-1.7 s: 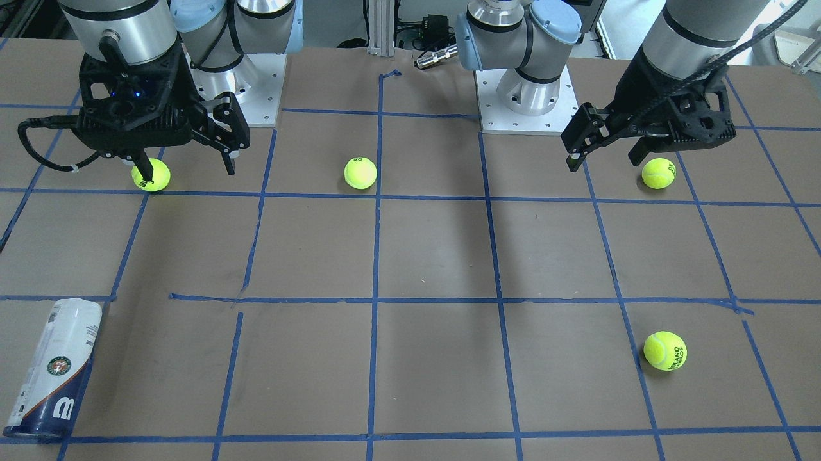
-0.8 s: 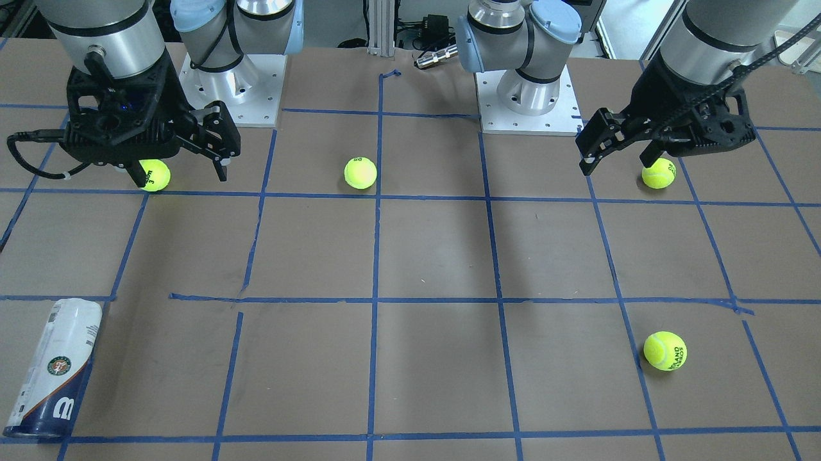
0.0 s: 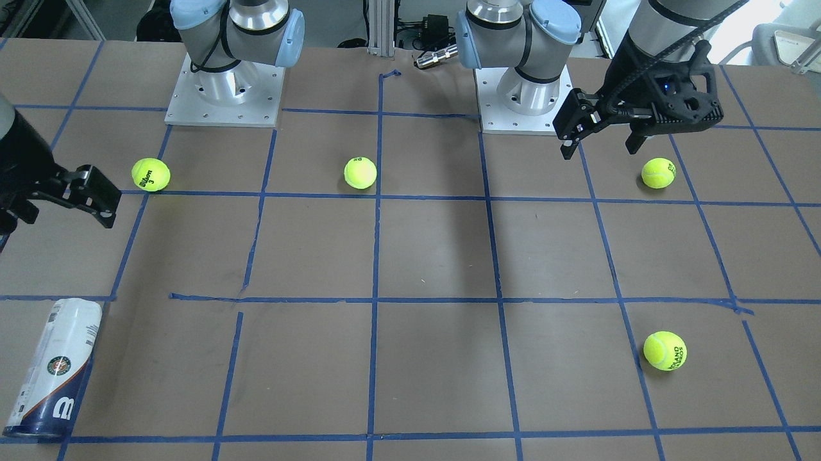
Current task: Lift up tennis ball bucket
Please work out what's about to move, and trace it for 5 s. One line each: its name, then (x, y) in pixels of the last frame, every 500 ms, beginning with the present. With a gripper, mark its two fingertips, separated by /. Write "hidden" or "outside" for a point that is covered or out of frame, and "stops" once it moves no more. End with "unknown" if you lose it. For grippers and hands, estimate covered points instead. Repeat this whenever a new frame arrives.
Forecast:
white and blue tennis ball can: (55, 368) (55, 368) (55, 368) (55, 368) (55, 368) (55, 368) (56, 368) (57, 368) (58, 368) (54, 368) (102, 366)
robot's left gripper: (626, 151)/(567, 156) (624, 139)/(564, 144) (622, 135)/(562, 140) (620, 134)/(561, 139) (621, 133)/(562, 139) stops
robot's right gripper: (113, 220)/(41, 217) (82, 296)/(16, 294) (83, 347)/(22, 344) (83, 364)/(26, 361) (91, 364)/(36, 361) (95, 364)/(40, 361) (97, 364)/(43, 362) (97, 366)/(46, 363) (97, 368)/(51, 366) (91, 368)/(47, 367) (101, 361)/(59, 363)

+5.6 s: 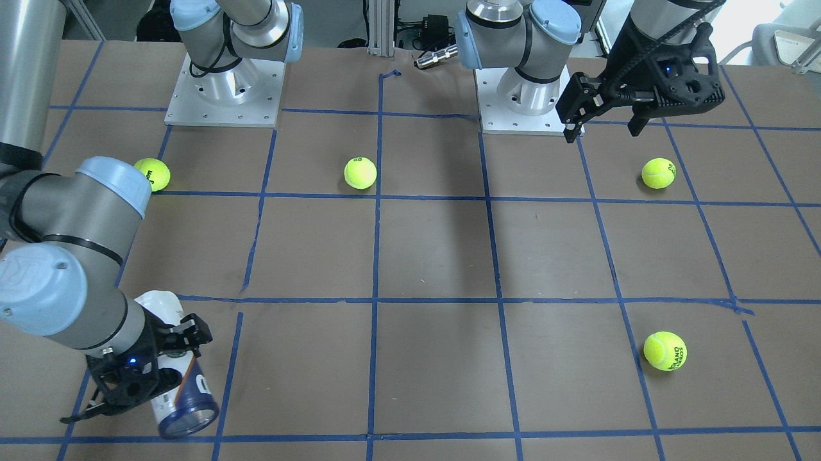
white and blue tennis ball can: (176, 364) (274, 356) (353, 346) (391, 329) (429, 313) (449, 308) stops
robot's left gripper: (629, 133)/(570, 139) (638, 134)/(579, 141) (669, 139)/(608, 140) (675, 143)/(614, 142) (682, 143)/(621, 143) (682, 142)/(622, 142) (682, 142)/(622, 143) (682, 143)/(622, 143) (680, 145)/(620, 145) (672, 155)/(614, 152) (653, 201)/(599, 194)
robot's right gripper: (199, 351)/(158, 370) (294, 344)/(262, 374) (373, 328)/(351, 362) (417, 308)/(404, 342) (446, 295)/(442, 329) (450, 290)/(447, 325) (448, 282)/(444, 324) (449, 277)/(445, 319) (447, 263)/(441, 308) (391, 245)/(370, 294) (293, 204)/(252, 254)

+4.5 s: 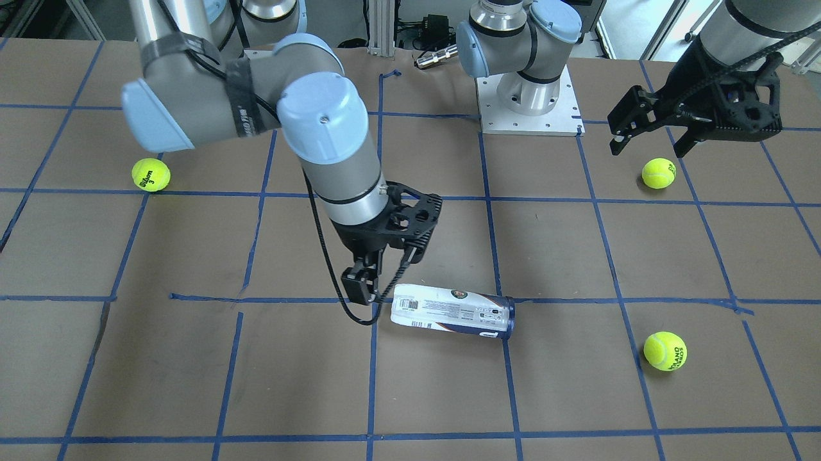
white and blue tennis ball can: (452, 312) (452, 312) (452, 312) (452, 312) (452, 312) (452, 312) (451, 312) (448, 314) (454, 321) (462, 326) (470, 332)
robot's left gripper: (673, 154)/(614, 151) (656, 196)/(601, 190) (605, 265)/(559, 251) (567, 303)/(529, 288) (542, 318)/(510, 305) (519, 316)/(490, 305) (504, 309)/(476, 298) (491, 309)/(484, 306) (495, 318)/(490, 317) (495, 323)/(495, 323) (499, 325)/(499, 325)
robot's right gripper: (397, 247)/(377, 296) (299, 207)/(258, 257) (244, 165)/(189, 208) (234, 150)/(170, 182) (221, 138)/(151, 154) (223, 128)/(153, 136) stops

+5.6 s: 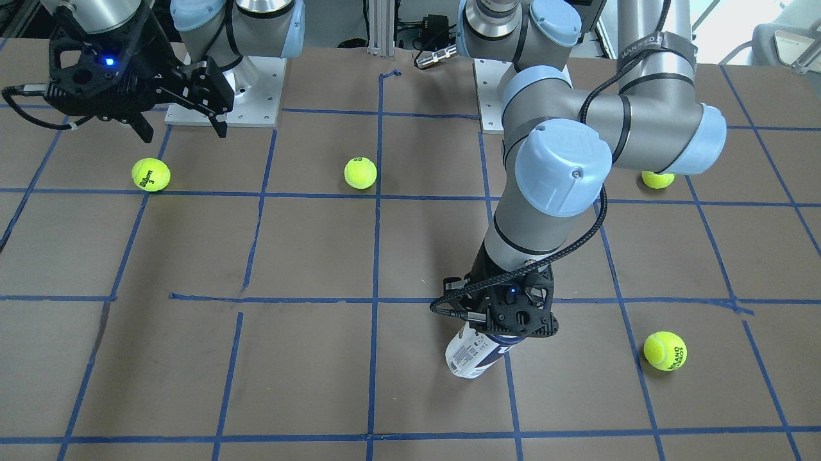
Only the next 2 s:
robot's left gripper: (476, 323)/(475, 323) (496, 316)/(448, 313) (508, 287)/(446, 282) (565, 227)/(500, 222) (625, 186)/(560, 182)

